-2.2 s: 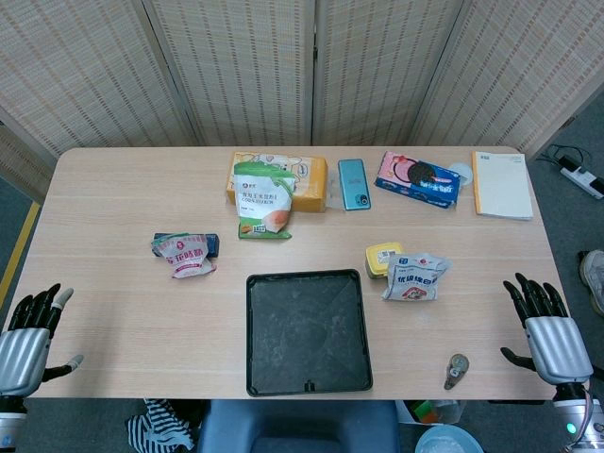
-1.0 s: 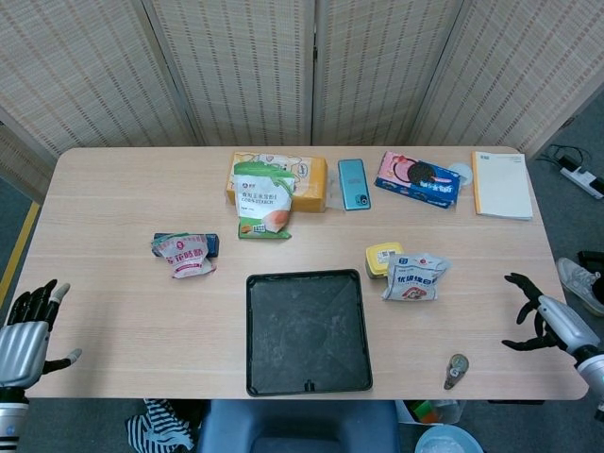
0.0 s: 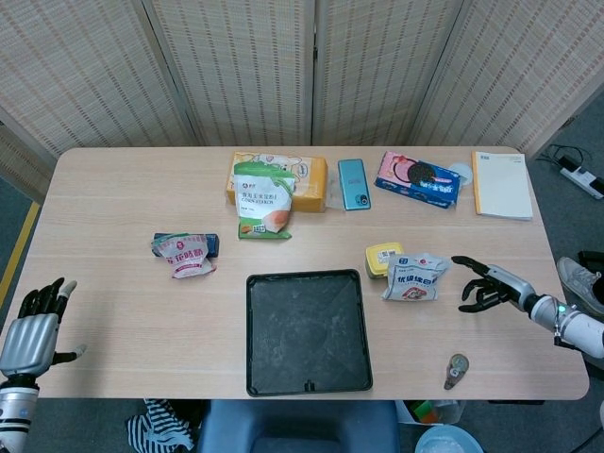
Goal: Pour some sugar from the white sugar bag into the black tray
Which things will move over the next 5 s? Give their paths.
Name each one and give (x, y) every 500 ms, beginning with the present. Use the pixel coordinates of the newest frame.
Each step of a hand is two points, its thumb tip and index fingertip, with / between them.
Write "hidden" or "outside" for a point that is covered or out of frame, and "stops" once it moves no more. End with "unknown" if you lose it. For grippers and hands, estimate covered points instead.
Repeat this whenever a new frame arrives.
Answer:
white sugar bag with blue lettering: (415, 277) (416, 278) (412, 324) (402, 340) (402, 340) (402, 340) (402, 340) (396, 334) (393, 325) stops
right robot hand: (459, 309)/(451, 259) (440, 318)/(444, 274) (446, 353)/(423, 297) (456, 376)/(427, 316) (462, 367)/(433, 308) (451, 355)/(421, 303) (434, 361)/(403, 312) (418, 358)/(388, 309) (408, 349)/(379, 297) (424, 351)/(394, 297) (441, 354)/(411, 298)

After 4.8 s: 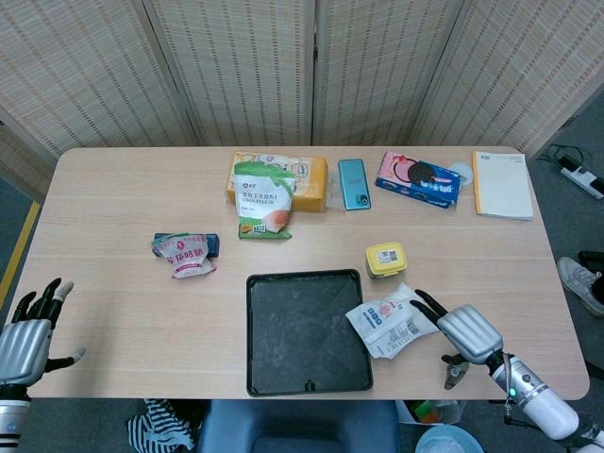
white sugar bag with blue lettering: (393, 322) (393, 322) (393, 322) (391, 322) (389, 321) (388, 316) (389, 317) (395, 315) (395, 306) (373, 296) (358, 292)
right robot hand: (442, 358)/(410, 301) (441, 349)/(412, 293) (423, 344)/(397, 290) (413, 342)/(390, 289) (408, 340)/(385, 287) (407, 334)/(385, 283) (408, 330)/(388, 292) (411, 328)/(396, 292) (410, 321)/(396, 282) (392, 310)/(375, 271) (378, 305)/(359, 268)

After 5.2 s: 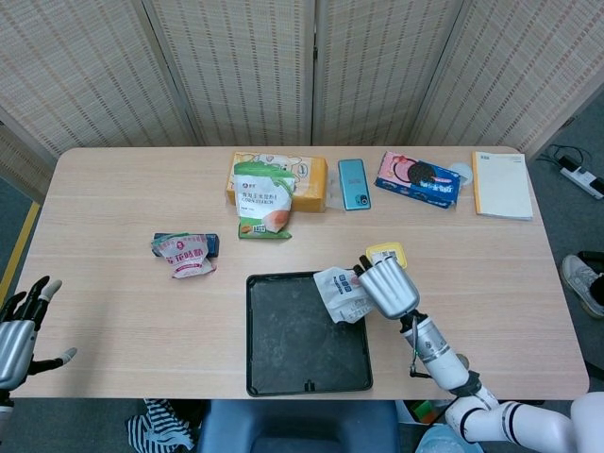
white sugar bag with blue lettering: (354, 292) (353, 295) (352, 296) (359, 297) (375, 298) (403, 305) (437, 317) (451, 320) (447, 318) (445, 313) (443, 314)
right robot hand: (374, 304)/(354, 268) (372, 308)/(351, 272) (370, 311)/(348, 277) (376, 312)/(358, 275) (389, 314)/(377, 275) (415, 322)/(406, 282) (448, 336)/(441, 295) (461, 341)/(457, 301) (457, 339)/(450, 297) (463, 334)/(450, 283) (490, 328)/(483, 276)

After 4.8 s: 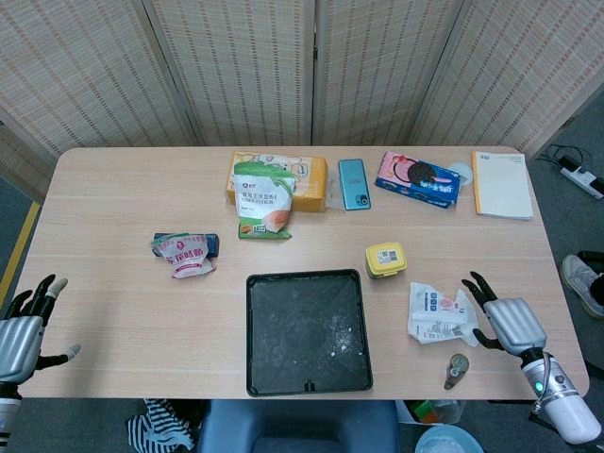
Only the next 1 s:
right robot hand: (474, 330)/(462, 280) (514, 324)/(514, 270) (541, 344)/(548, 291)

